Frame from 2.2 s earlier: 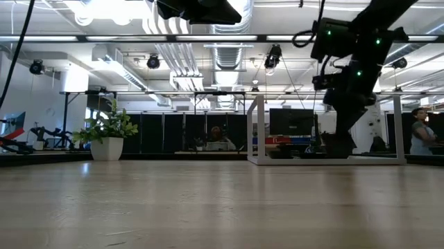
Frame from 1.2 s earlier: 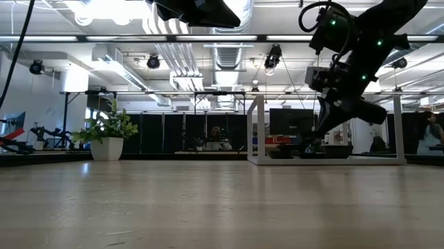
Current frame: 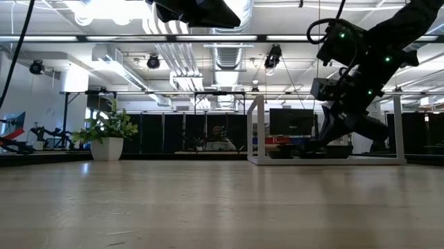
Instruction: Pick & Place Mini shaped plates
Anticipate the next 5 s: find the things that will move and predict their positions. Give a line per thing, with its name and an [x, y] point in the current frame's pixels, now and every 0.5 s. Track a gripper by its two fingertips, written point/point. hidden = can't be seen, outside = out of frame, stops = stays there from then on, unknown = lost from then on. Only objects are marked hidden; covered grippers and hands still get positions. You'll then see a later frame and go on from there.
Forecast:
robot's left gripper: [231, 25]/[236, 24] [232, 25]/[237, 23] [232, 25]/[237, 23] [232, 25]/[237, 23] [228, 22]/[232, 21] outside outside outside outside outside outside
robot's right gripper: [320, 144]/[320, 144] [314, 141]/[314, 141] [316, 142]/[316, 142] [316, 143]/[314, 140] [306, 127]/[306, 127] [300, 58]/[300, 58] outside outside outside outside outside

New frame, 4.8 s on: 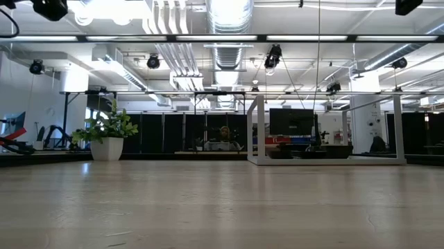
robot's left gripper: outside outside [92, 1]/[92, 1] [97, 30]/[97, 30] [97, 51]/[97, 51] [97, 55]/[97, 55] stops
robot's right gripper: outside outside [379, 14]/[379, 14] [369, 46]/[369, 46] [367, 50]/[366, 51] stops

